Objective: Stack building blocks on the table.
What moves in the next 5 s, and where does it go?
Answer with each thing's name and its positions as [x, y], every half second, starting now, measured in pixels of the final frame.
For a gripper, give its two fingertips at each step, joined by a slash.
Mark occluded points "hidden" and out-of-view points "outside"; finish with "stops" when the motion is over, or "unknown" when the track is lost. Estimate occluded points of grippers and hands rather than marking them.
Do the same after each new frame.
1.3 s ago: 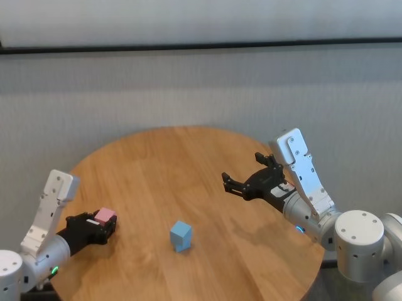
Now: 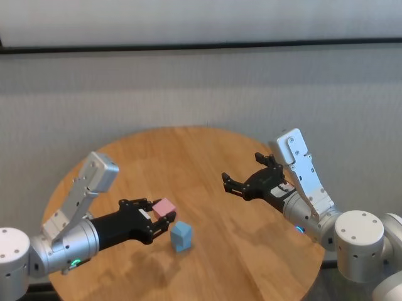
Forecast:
pink block: [165, 211] [178, 219] [179, 222] [179, 220] [181, 221] stops
robot's left gripper: [167, 199]/[177, 209] [178, 209]/[187, 220] [178, 211]/[187, 222] [181, 208]/[189, 219] [181, 210]/[189, 221] [180, 210]/[188, 221] [181, 209]/[190, 220] [182, 210]/[190, 221] [182, 210]/[190, 222] [181, 208]/[192, 223] [178, 204]/[196, 228]

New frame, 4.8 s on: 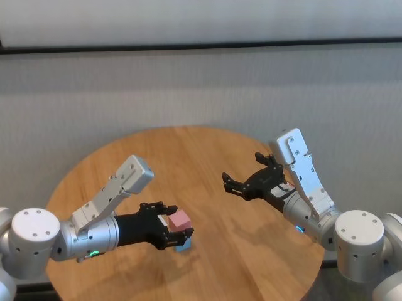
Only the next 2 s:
robot's left gripper: [179, 205]/[194, 226] [179, 199]/[199, 225] [172, 168]/[197, 191] [139, 137]/[169, 155] [132, 135]/[163, 152]

